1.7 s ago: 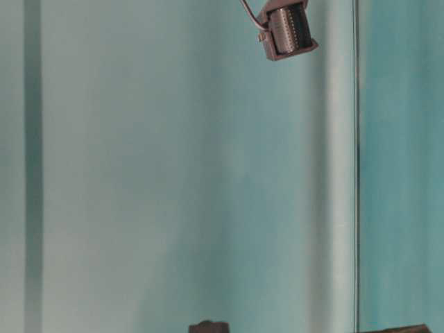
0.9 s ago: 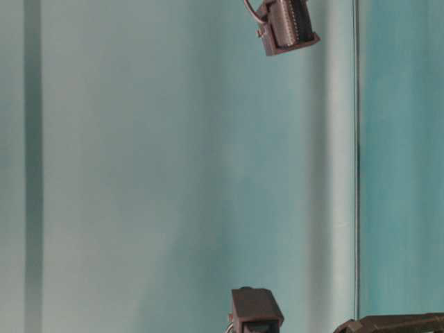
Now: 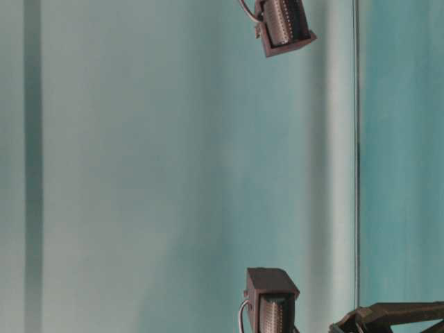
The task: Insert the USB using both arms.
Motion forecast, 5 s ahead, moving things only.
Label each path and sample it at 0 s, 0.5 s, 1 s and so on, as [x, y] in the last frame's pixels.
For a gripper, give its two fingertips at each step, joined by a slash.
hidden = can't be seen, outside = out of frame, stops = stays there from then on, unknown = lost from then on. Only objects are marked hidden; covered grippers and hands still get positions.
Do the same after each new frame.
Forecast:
black USB plug with thin cable: hidden hidden hidden [373, 3] [249, 11] [221, 28] [222, 33] [224, 37] [225, 41] [233, 61] [242, 81]
black USB socket with thick cable: hidden hidden hidden [401, 327] hidden hidden hidden hidden [207, 174] [224, 158] [242, 142]
left gripper: outside outside outside outside [255, 6]/[261, 1] [228, 27]/[236, 17] [225, 33]/[236, 24] [221, 39]/[237, 31] [218, 45]/[237, 37] [225, 67]/[245, 58] [233, 88]/[253, 79]
right gripper: outside outside outside [397, 332]/[391, 330] outside outside outside outside [189, 171]/[225, 168] [207, 155]/[242, 152] [225, 139]/[259, 137]

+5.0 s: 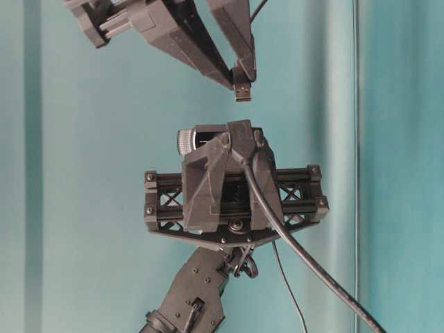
black USB plug with thin cable: [241, 81] [251, 90] [254, 92] [254, 92] [261, 93] [266, 92] [269, 93] [272, 96] [270, 94] [264, 87] [277, 85]
black USB socket with thick cable: [242, 142] [258, 138] [263, 134] [265, 133] [268, 132] [274, 127] [277, 124] [279, 123] [275, 122] [269, 118] [283, 119]
left gripper: [232, 88]/[253, 79] [242, 99]/[262, 90] [245, 101]/[265, 92] [245, 101]/[267, 92] [253, 102]/[274, 93] [258, 101]/[278, 92] [262, 103]/[281, 94] [264, 107]/[284, 99] [262, 104]/[282, 100] [250, 92]/[283, 88] [230, 78]/[279, 72]
right gripper: [225, 139]/[259, 137] [242, 133]/[275, 133] [248, 130]/[280, 130] [249, 128]/[281, 128] [254, 127]/[285, 127] [260, 121]/[290, 123] [262, 116]/[293, 118] [264, 113]/[293, 116] [260, 110]/[289, 112] [254, 105]/[283, 108] [270, 106]/[296, 110]

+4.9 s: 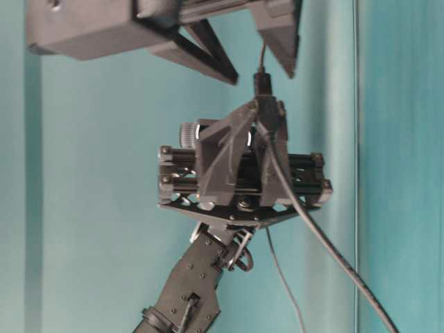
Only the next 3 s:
black USB plug with thin cable: [262, 83] [344, 95] [399, 93] [439, 109] hidden hidden hidden
black USB socket with thick cable: [268, 117] [354, 128] [410, 130] [441, 143] hidden hidden hidden
left gripper: [235, 83]/[292, 76] [208, 56]/[218, 49] [179, 6]/[188, 1] outside outside outside outside
right gripper: [253, 104]/[281, 107] [348, 117]/[367, 125] [414, 120]/[421, 127] [443, 140]/[443, 142] outside outside [426, 128]/[420, 124]

